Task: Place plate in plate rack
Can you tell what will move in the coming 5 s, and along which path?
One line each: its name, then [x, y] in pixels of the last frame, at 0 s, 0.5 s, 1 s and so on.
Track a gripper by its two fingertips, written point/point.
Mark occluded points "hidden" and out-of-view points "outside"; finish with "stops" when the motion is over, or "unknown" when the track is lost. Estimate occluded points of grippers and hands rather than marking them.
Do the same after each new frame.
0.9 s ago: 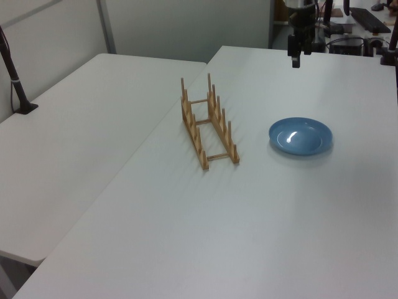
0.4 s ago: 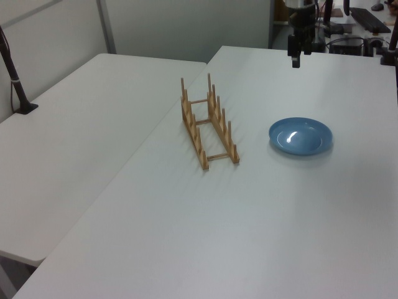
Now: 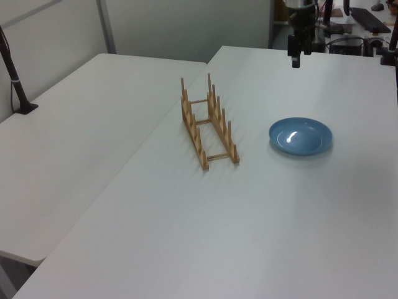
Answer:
gripper: [307, 56]/[297, 67] [307, 56]/[297, 67] [307, 57]/[296, 68] [307, 55]/[296, 67] [302, 63]/[292, 76] [294, 77]/[286, 90] [291, 95]/[291, 107] [290, 106]/[293, 116] [286, 116]/[289, 124] [287, 122]/[288, 126] [288, 122]/[288, 123]

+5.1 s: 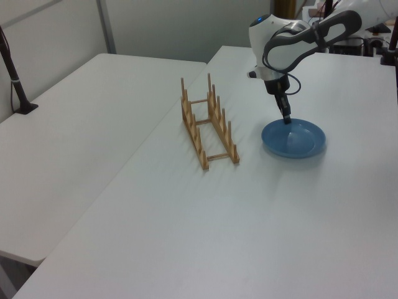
blue plate: [294, 138] [287, 125] [272, 77] [243, 56] [220, 46] [206, 53] [202, 48] [201, 65] [199, 77] [198, 80] [198, 80]
gripper: [288, 122]/[289, 123] [282, 104]/[282, 104] [274, 55]/[274, 56] [257, 32]/[256, 33] [240, 23]/[239, 24] [227, 31]/[227, 32] [225, 25]/[224, 26] [220, 41]/[219, 42] [218, 54]/[217, 56] [221, 48]/[210, 63] [228, 60]/[210, 73]

